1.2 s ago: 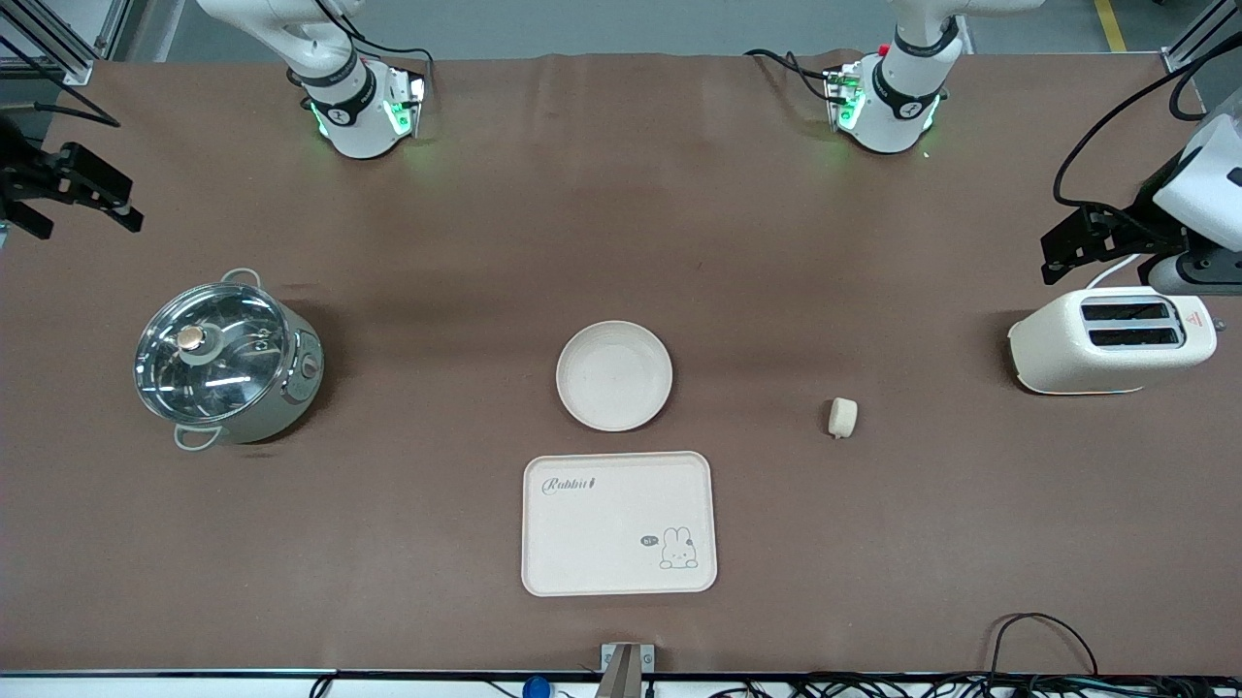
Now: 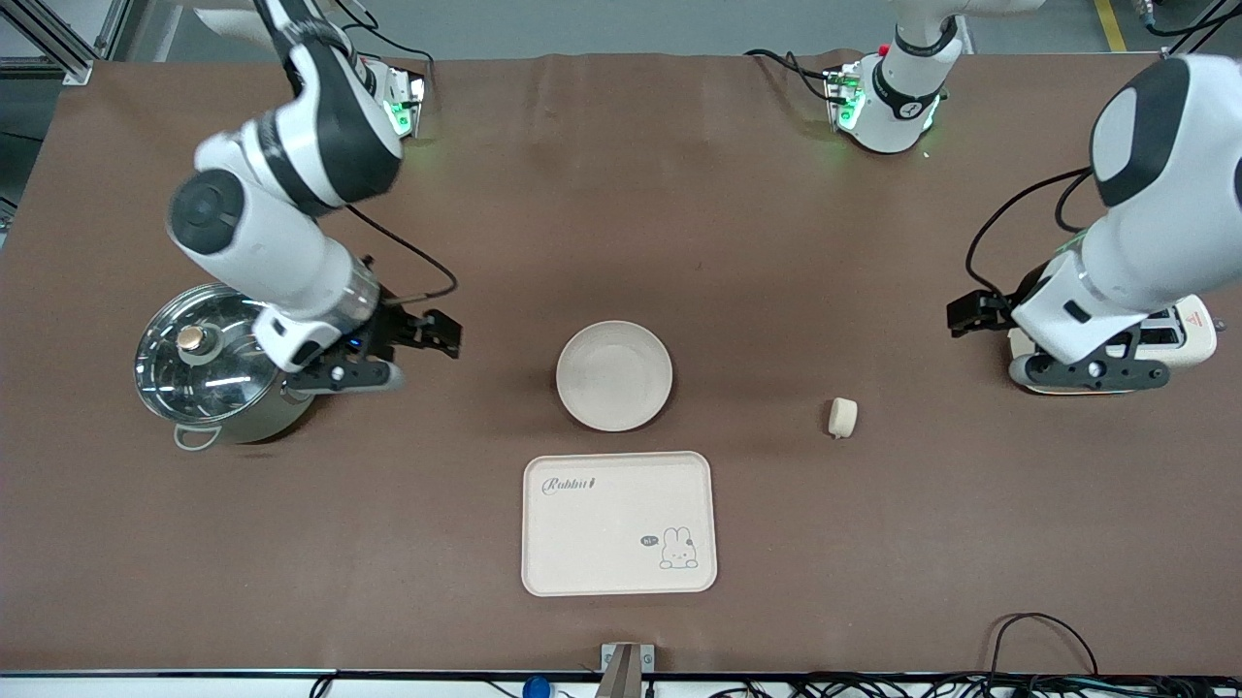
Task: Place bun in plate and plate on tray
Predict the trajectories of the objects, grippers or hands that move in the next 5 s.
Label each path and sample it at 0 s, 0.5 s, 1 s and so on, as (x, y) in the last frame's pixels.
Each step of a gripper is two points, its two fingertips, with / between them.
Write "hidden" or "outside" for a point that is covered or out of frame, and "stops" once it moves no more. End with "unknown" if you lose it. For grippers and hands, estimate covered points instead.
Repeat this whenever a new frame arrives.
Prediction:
small white bun: (842, 417) (842, 417) (842, 417) (842, 417) (842, 417) (837, 416) (756, 398) hidden hidden hidden (643, 411)
robot's left gripper: (957, 330)/(1032, 333) (941, 358)/(1011, 361) (891, 400)/(951, 404) (828, 411)/(881, 419) (831, 416)/(875, 424) (838, 419)/(845, 420) (757, 395)/(761, 395) (637, 346)/(642, 345) (632, 373)/(669, 366) (645, 378)/(699, 372) (823, 392)/(890, 402)
robot's right gripper: (395, 357)/(455, 353) (482, 376)/(536, 370) (506, 381)/(557, 378) (514, 384)/(565, 381) (519, 383)/(569, 380) (519, 383)/(569, 380) (519, 383)/(569, 381) (520, 386)/(570, 383) (532, 388)/(575, 385) (548, 388)/(563, 387) (557, 387)/(559, 387)

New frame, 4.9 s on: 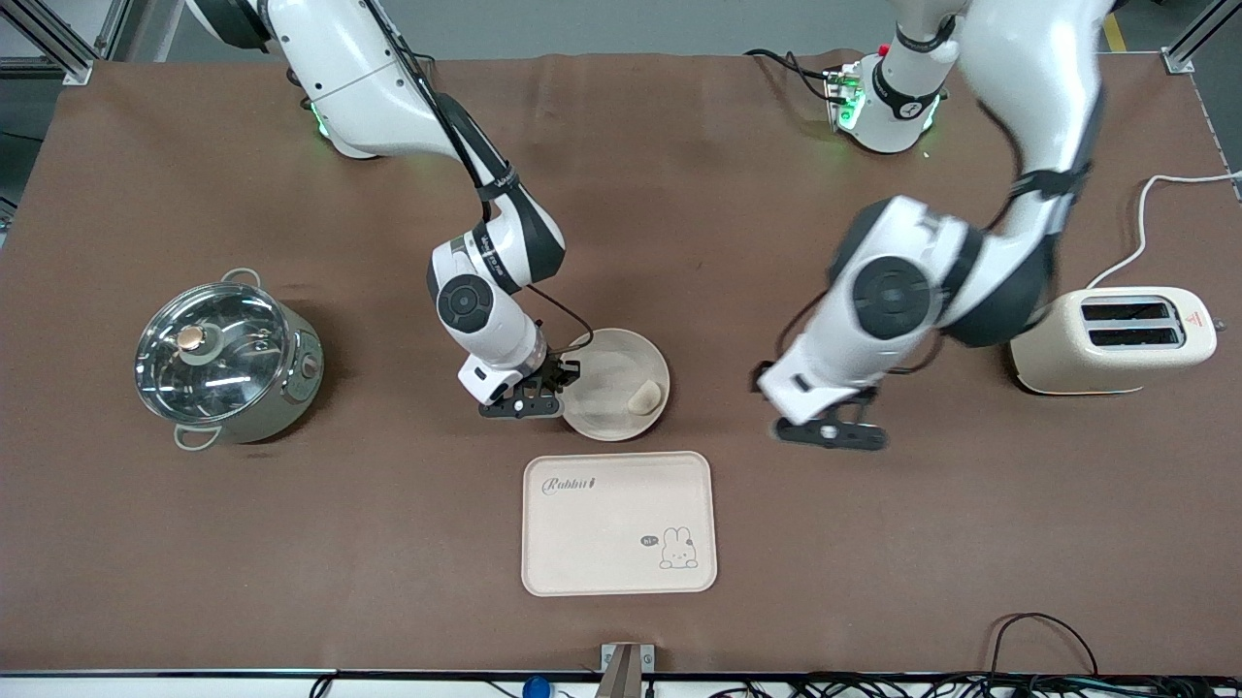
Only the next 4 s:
small white bun: (644, 397) (640, 446) (637, 495) (633, 544) stops
round cream plate: (613, 384) (611, 430) (608, 477) (606, 523) stops
robot's left gripper: (769, 394)/(833, 401) (957, 354)/(1035, 363) (1037, 298)/(1126, 300) (1015, 286)/(1101, 291) (1022, 283)/(1109, 287) (1033, 285)/(1119, 288) stops
robot's right gripper: (556, 388)/(559, 388) (573, 390)/(576, 390) (572, 461)/(574, 461) (547, 511)/(549, 511) (548, 508)/(554, 509) (513, 499)/(555, 507) (388, 418)/(445, 419) (194, 305)/(263, 310) (39, 199)/(118, 206)

